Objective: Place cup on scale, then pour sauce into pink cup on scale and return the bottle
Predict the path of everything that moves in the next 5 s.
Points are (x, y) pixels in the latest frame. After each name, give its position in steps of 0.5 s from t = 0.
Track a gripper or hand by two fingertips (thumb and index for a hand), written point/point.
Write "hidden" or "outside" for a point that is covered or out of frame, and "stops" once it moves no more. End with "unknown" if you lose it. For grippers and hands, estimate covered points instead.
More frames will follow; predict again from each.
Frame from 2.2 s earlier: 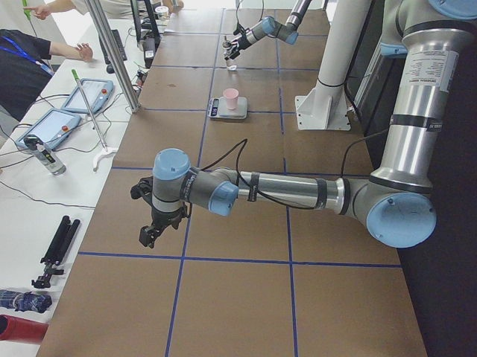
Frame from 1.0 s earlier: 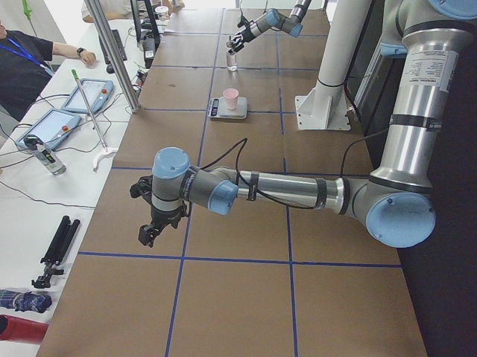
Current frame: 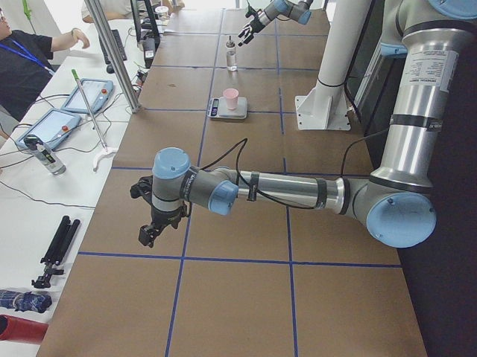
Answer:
hand on the right: (81, 42)/(83, 48) (86, 54)/(89, 60) (88, 62)/(93, 68) (88, 62)/(93, 68) (87, 62)/(93, 68) (87, 62)/(93, 68) (86, 62)/(92, 68) (83, 65)/(88, 70) (79, 67)/(84, 72) (75, 68)/(80, 73) (72, 68)/(77, 72)
robot's left gripper: (151, 244)/(174, 228) (152, 245)/(174, 229) (151, 244)/(174, 228) (152, 245)/(174, 229) (157, 252)/(179, 235) (172, 266)/(191, 244) (189, 281)/(204, 257) (190, 273)/(204, 249) (195, 268)/(211, 244) (195, 273)/(209, 247) (200, 276)/(208, 248)
robot's right gripper: (241, 45)/(241, 37) (248, 32)/(247, 25) (237, 9)/(238, 6) (235, 6)/(235, 1) (238, 4)/outside (242, 1)/outside (242, 3)/outside (244, 7)/(243, 1) stops

